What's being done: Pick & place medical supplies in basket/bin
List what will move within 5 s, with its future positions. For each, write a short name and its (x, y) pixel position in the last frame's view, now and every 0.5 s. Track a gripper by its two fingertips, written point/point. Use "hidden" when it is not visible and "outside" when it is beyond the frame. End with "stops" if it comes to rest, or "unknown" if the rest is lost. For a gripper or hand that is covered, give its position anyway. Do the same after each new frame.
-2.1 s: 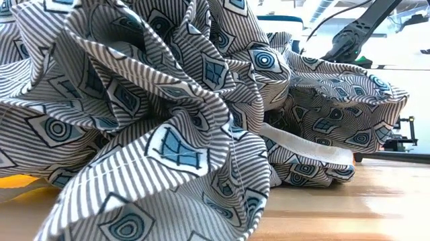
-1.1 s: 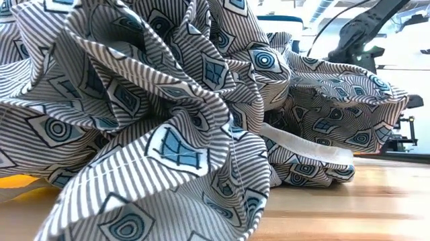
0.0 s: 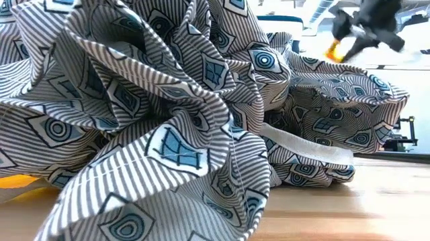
robot's right gripper: (327, 51)/(337, 59) outside outside outside outside outside outside outside outside outside outside

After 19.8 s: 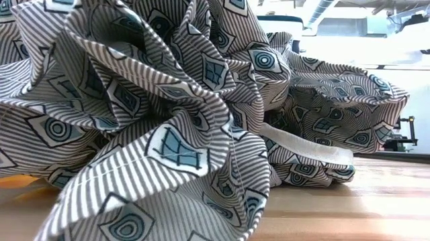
robot's left gripper: outside outside outside outside (110, 40)/(110, 40) (107, 54)/(107, 54) (110, 64)/(110, 64) (110, 79)/(110, 79) (106, 89)/(106, 89) (104, 94)/(104, 95) (108, 73)/(110, 71)

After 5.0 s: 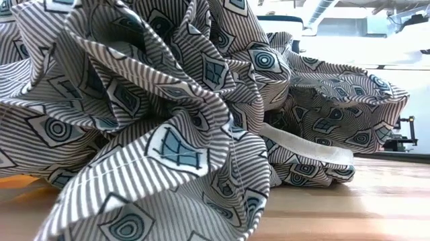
robot's left gripper: (108, 76)/(109, 74) (127, 26)/(128, 13) outside outside outside outside outside outside outside outside outside

